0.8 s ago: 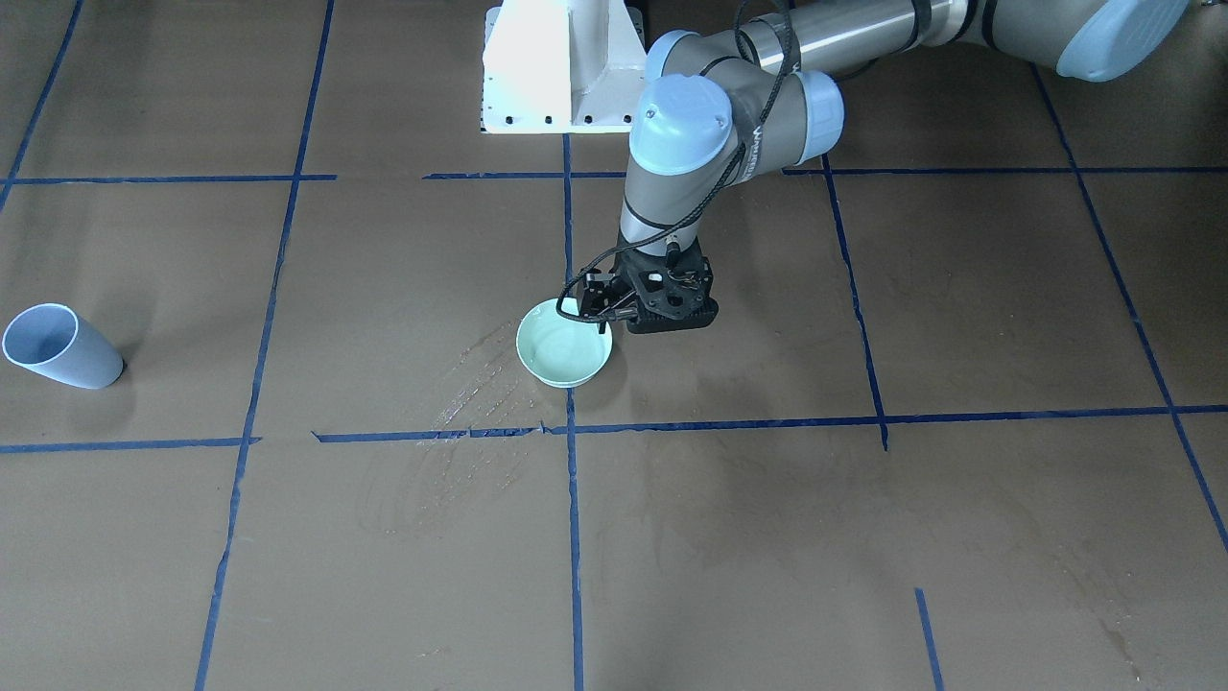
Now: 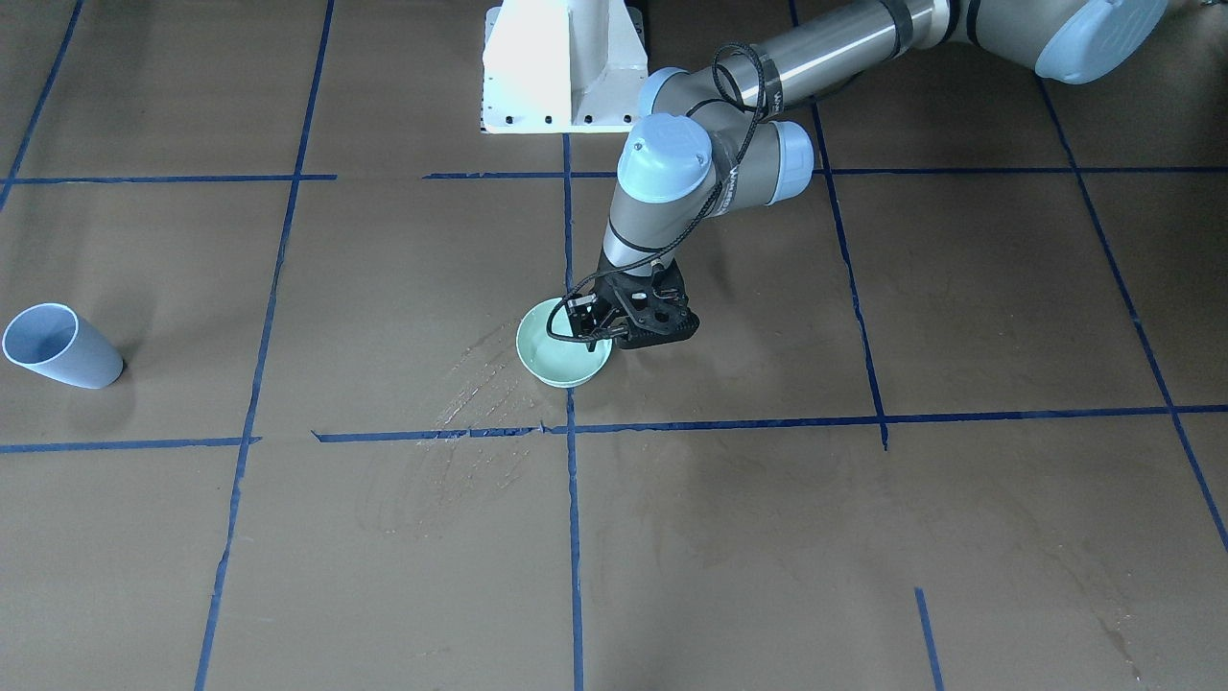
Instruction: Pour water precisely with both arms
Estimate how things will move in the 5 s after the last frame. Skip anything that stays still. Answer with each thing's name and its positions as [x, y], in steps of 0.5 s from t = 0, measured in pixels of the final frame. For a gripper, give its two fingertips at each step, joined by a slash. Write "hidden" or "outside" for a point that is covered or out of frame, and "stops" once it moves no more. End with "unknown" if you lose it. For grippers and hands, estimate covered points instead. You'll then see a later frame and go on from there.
pale green bowl: [564, 344] [561, 344] [602, 340] [666, 334] [730, 328] [863, 313] [984, 301] [995, 306] [1007, 311] stops
robot's left gripper: [630, 340]/[585, 347] [607, 340]/[594, 342] [595, 340]/[593, 340] [611, 341]/[610, 341] [730, 329]/[728, 329] [898, 325]/[896, 325] [1034, 308]/[1033, 308] [1054, 316]/[1053, 316] [1051, 317]/[1049, 317] [1068, 319]/[1034, 312] [1137, 320]/[1079, 307]

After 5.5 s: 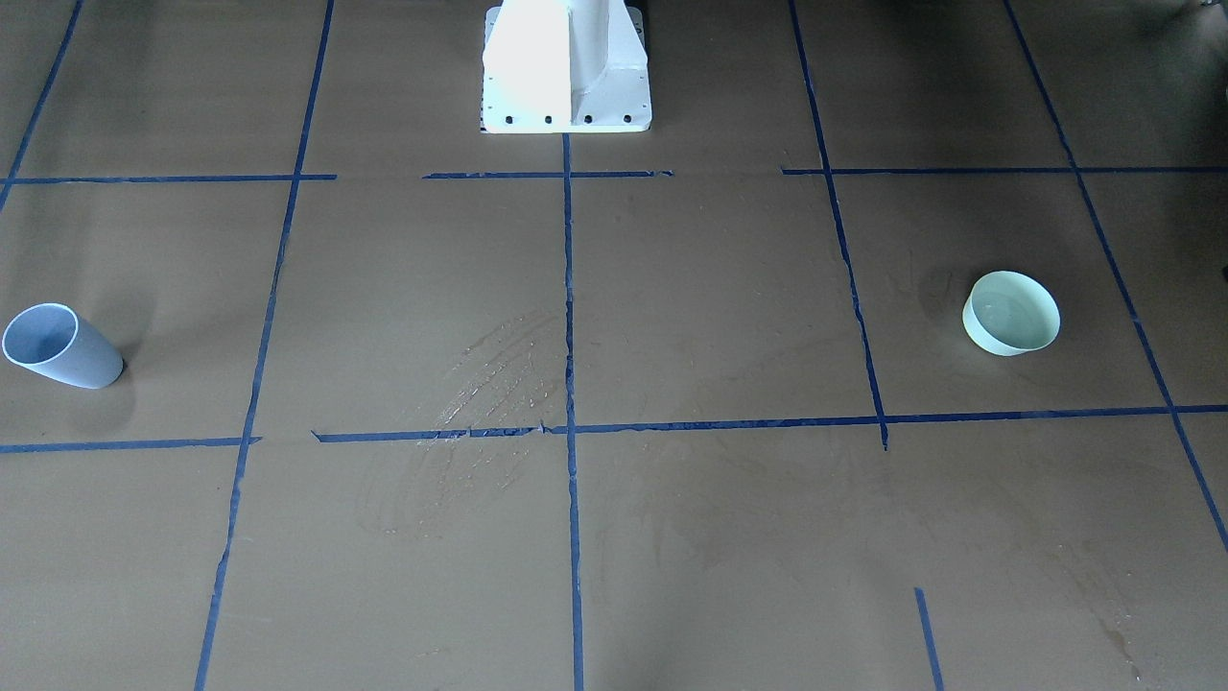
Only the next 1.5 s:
robot's left gripper: outside/[1221, 282] outside outside outside

